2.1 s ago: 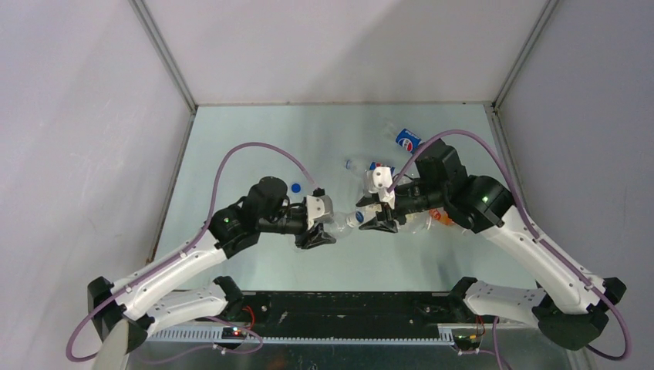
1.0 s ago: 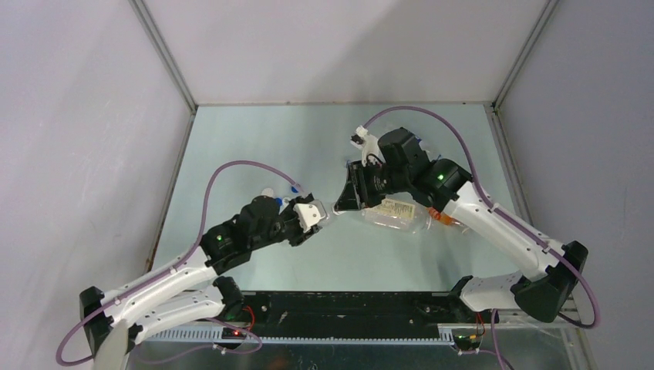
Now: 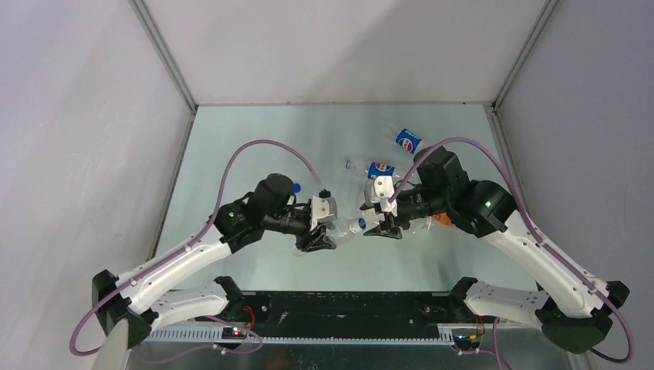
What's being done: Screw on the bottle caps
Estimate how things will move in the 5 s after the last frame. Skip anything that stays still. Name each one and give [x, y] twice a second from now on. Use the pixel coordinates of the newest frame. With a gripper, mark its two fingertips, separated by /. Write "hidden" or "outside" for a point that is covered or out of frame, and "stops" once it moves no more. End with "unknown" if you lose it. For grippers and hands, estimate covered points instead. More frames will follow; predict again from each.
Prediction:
clear unlabelled bottle: [324, 234] [316, 230] [307, 224] [309, 223] [320, 230] [322, 236] [321, 236] [308, 224] [315, 229] [322, 235] [322, 233]
white cap with blue top: [360, 224] [352, 219] [341, 213] [344, 212] [356, 221] [357, 226] [354, 225] [340, 211] [349, 218] [357, 225] [357, 224]
robot's left gripper: [335, 231]/[336, 245] [335, 231]/[335, 246] [312, 212]/[318, 226] [313, 205]/[319, 219] [329, 228]/[330, 242] [331, 231]/[332, 246] [329, 231]/[330, 245] [313, 207]/[319, 221] [321, 209]/[325, 224] [333, 231]/[334, 246] [336, 231]/[336, 246]
robot's right gripper: [364, 233]/[360, 210] [357, 230]/[355, 219] [338, 212]/[344, 212] [344, 214]/[355, 199] [364, 228]/[363, 204] [360, 233]/[357, 217] [354, 231]/[353, 220] [341, 211]/[347, 209] [358, 221]/[363, 199] [365, 234]/[363, 213] [359, 234]/[358, 223]

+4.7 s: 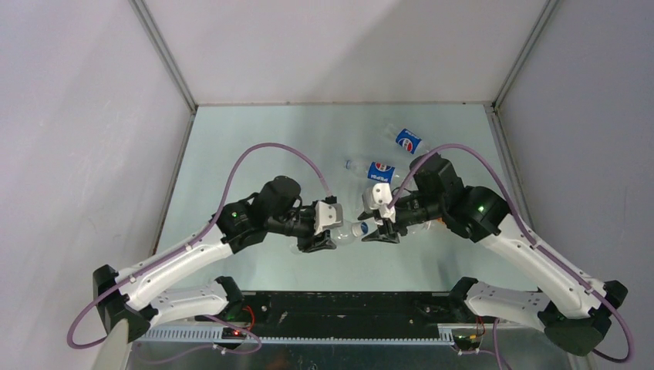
clear unlabelled bottle: [326, 237] [318, 229] [319, 230] [322, 232] [321, 231] [310, 223] [308, 219] [321, 224] [329, 229] stops
white cap with blue top: [362, 229] [353, 219] [354, 220] [357, 223] [357, 223] [345, 213] [343, 208] [358, 215] [365, 220] stops
robot's left gripper: [335, 231]/[336, 246] [332, 226]/[334, 241] [322, 206]/[328, 221] [329, 220]/[332, 235] [333, 227]/[335, 242] [324, 220]/[327, 235] [313, 202]/[320, 217] [333, 215]/[336, 231] [339, 225]/[341, 240] stops
robot's right gripper: [362, 239]/[358, 220] [354, 228]/[354, 218] [347, 209]/[356, 200] [366, 226]/[367, 202] [359, 233]/[357, 216] [347, 220]/[349, 214] [340, 200]/[349, 191] [368, 227]/[369, 205] [371, 232]/[370, 210] [367, 230]/[365, 216] [363, 225]/[364, 214]

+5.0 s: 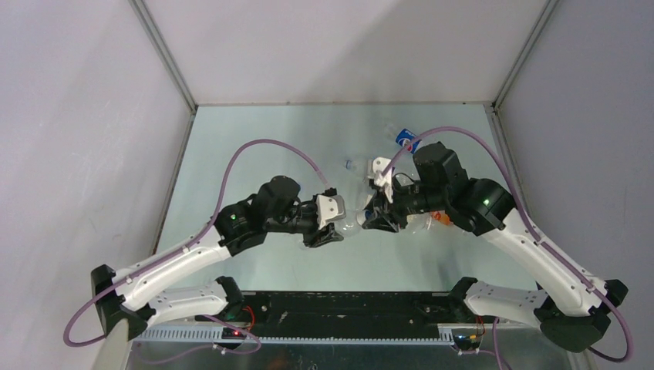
clear unlabelled bottle: [330, 229] [327, 218] [330, 227] [328, 231] [326, 230] [323, 229] [328, 222] [334, 214] [351, 199] [419, 164] [467, 153]
white cap with blue top: [364, 217] [362, 209] [366, 213] [363, 218] [360, 218] [356, 218] [355, 207] [355, 196] hidden hidden hidden
robot's left gripper: [341, 222]/[343, 237] [341, 206]/[347, 221] [338, 220]/[342, 234] [339, 228]/[341, 243] [339, 231]/[340, 246] [332, 222]/[336, 236] [341, 199]/[348, 213] [348, 195]/[356, 209] [340, 187]/[360, 214] [276, 176]/[306, 190] [248, 177]/[280, 186]
robot's right gripper: [363, 223]/[364, 212] [362, 207]/[369, 201] [376, 227]/[377, 202] [370, 231]/[368, 212] [365, 228]/[364, 218] [354, 214]/[358, 208] [359, 194]/[375, 184] [352, 186]/[362, 180] [357, 180]/[365, 175] [417, 136]/[428, 134] [481, 127]/[492, 129]

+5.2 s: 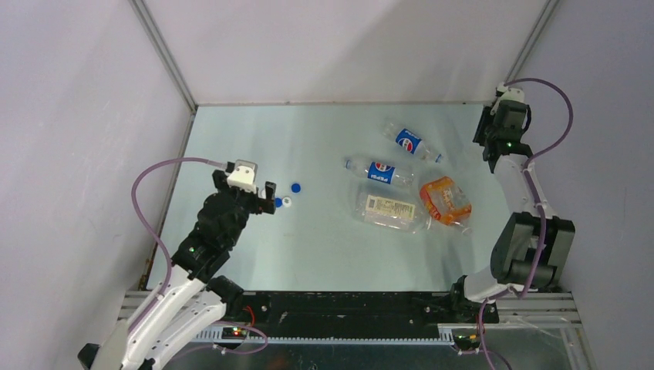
clear bottle with pale yellow label: [392, 211] [392, 211] [392, 211] [392, 211] [392, 211] [392, 211] [388, 216] [385, 222] [385, 224] [382, 228] [371, 240]
robot's left gripper: [241, 176]/[274, 184] [237, 177]/[270, 183] [237, 176]/[270, 182] [238, 176]/[271, 182] [245, 182]/[277, 184] [254, 195]/[283, 193] [261, 202]/[290, 200] [265, 199]/[293, 198] [266, 199]/[295, 197] [263, 202]/[292, 201] [254, 202]/[283, 198]
robot's right gripper: [482, 131]/[492, 133] [483, 132]/[493, 134] [478, 133]/[498, 137] [479, 129]/[509, 135] [442, 131]/[474, 136] [399, 178]/[428, 182] [365, 197]/[391, 197] [337, 241]/[361, 228] [370, 201]/[402, 201] [373, 209]/[402, 212] [355, 232]/[375, 223]

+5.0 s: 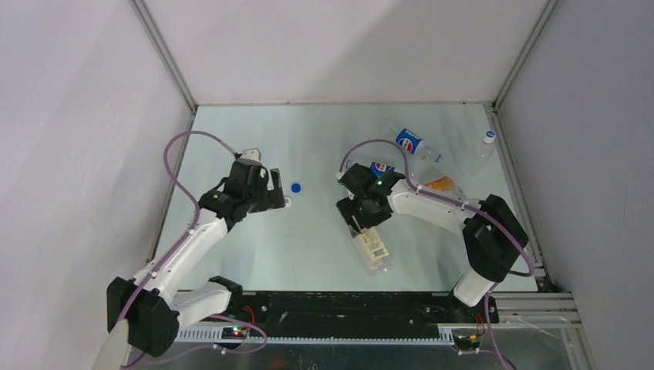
clear bottle with pale yellow label: [370, 241] [371, 242] [371, 242] [370, 243] [368, 243] [368, 243] [369, 241] [373, 240] [378, 239] [383, 236] [391, 237]
large white cap: hidden hidden hidden [268, 193] [268, 193] [268, 193] [268, 193] [267, 193] [266, 192] [270, 192] [314, 210]
robot's left gripper: [253, 203]/[282, 198] [248, 207]/[274, 200] [250, 205]/[276, 197] [252, 201]/[278, 193] [254, 196]/[277, 189] [256, 195]/[274, 190] [261, 193]/[273, 189] [260, 198]/[275, 195] [263, 193]/[272, 191] [263, 190]/[272, 188] [317, 205]/[326, 207]
robot's right gripper: [355, 234]/[375, 223] [351, 237]/[376, 222] [352, 237]/[377, 223] [355, 238]/[375, 227] [353, 238]/[373, 228] [352, 238]/[372, 228] [353, 234]/[373, 223] [356, 231]/[377, 220] [362, 232]/[383, 222] [365, 225]/[387, 216] [375, 226]/[399, 218]

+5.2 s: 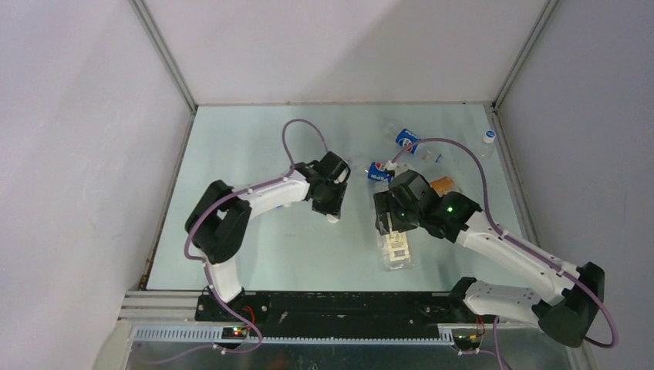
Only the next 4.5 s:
clear bottle with pale yellow label: [394, 237] [389, 240] [383, 242] [382, 237] [381, 238] [380, 238] [366, 231] [314, 210] [278, 198] [273, 204]
robot's left gripper: [329, 213]/[338, 215] [321, 217]/[347, 222] [314, 203]/[342, 206] [328, 205]/[357, 209] [371, 217]/[401, 226] [371, 232]/[396, 241] [361, 220]/[382, 228] [303, 192]/[325, 201] [264, 196]/[286, 207] [261, 204]/[282, 217]
robot's right gripper: [379, 224]/[403, 218] [380, 225]/[405, 224] [372, 231]/[398, 234] [400, 199]/[431, 211] [452, 196]/[482, 214] [446, 204]/[477, 220] [432, 202]/[462, 207] [392, 204]/[420, 199] [352, 231]/[376, 219] [332, 229]/[352, 216]

